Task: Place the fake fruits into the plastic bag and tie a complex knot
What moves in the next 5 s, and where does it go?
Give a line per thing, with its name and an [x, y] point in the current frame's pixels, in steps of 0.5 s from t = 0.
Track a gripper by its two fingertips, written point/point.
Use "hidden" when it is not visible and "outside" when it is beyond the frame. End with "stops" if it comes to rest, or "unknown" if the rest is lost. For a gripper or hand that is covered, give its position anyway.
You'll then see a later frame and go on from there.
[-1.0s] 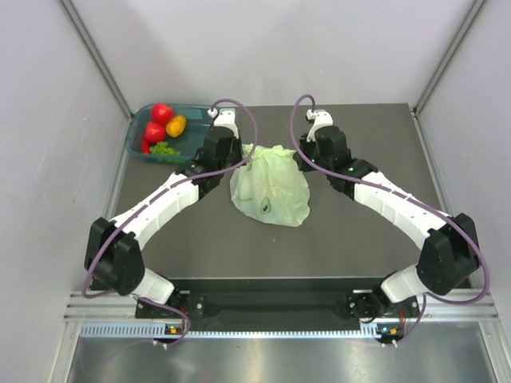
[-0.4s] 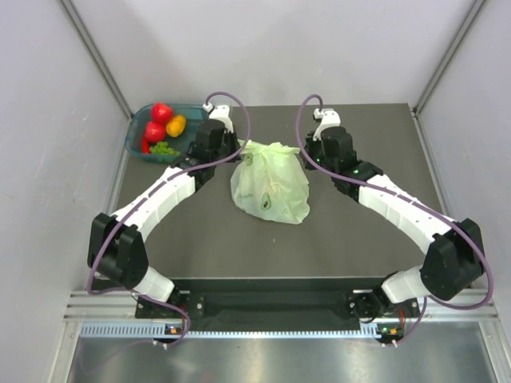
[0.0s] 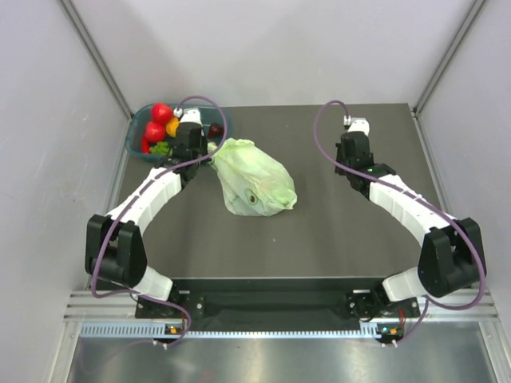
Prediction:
light green plastic bag: [252, 179] [259, 181] [261, 182] [261, 182] [259, 184] [260, 195] [260, 195] [260, 193] [258, 194] [258, 191] [258, 189]
robot's left gripper: [201, 152]/[201, 152] [215, 150]/[215, 150] [220, 148]/[220, 148] [222, 146]/[222, 146] [225, 139]/[225, 139] [240, 161]/[240, 161] [240, 171]/[240, 171] [238, 163]/[238, 163] [240, 152]/[240, 152] [237, 180]/[237, 180] [238, 149]/[238, 149]
robot's right gripper: [342, 162]/[342, 162] [286, 154]/[308, 141] [259, 150]/[271, 137] [263, 152]/[264, 151] [256, 174]/[256, 174] [258, 200]/[258, 200] [253, 215]/[253, 215] [248, 196]/[248, 196] [240, 212]/[240, 212] [241, 236]/[241, 236] [246, 208]/[246, 208]

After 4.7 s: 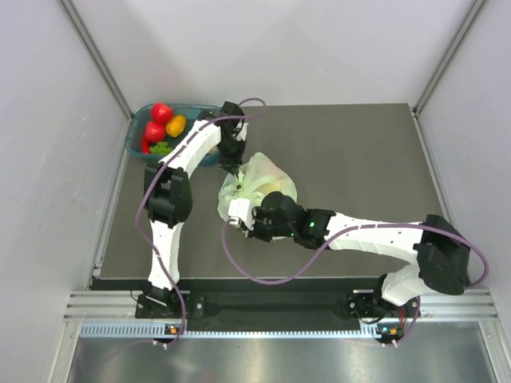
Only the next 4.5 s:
light green plastic bag: [258, 191] [258, 188] [257, 192] [257, 190] [264, 169] [270, 156] stops
robot's left gripper: [237, 175]/[237, 175] [247, 134]/[247, 134] [248, 157]/[248, 157] [242, 148]/[242, 148] [239, 121]/[239, 121] [239, 112]/[239, 112] [235, 116]/[244, 115] [224, 119]/[245, 117] [206, 144]/[232, 143] [182, 195]/[207, 196]
robot's right gripper: [244, 230]/[244, 230] [242, 202]/[242, 202] [242, 220]/[242, 220] [254, 209]/[254, 209] [290, 167]/[290, 167] [307, 134]/[307, 134] [312, 132]/[313, 132] [309, 130]/[322, 125] [324, 144]/[347, 135] [352, 190]/[381, 186]

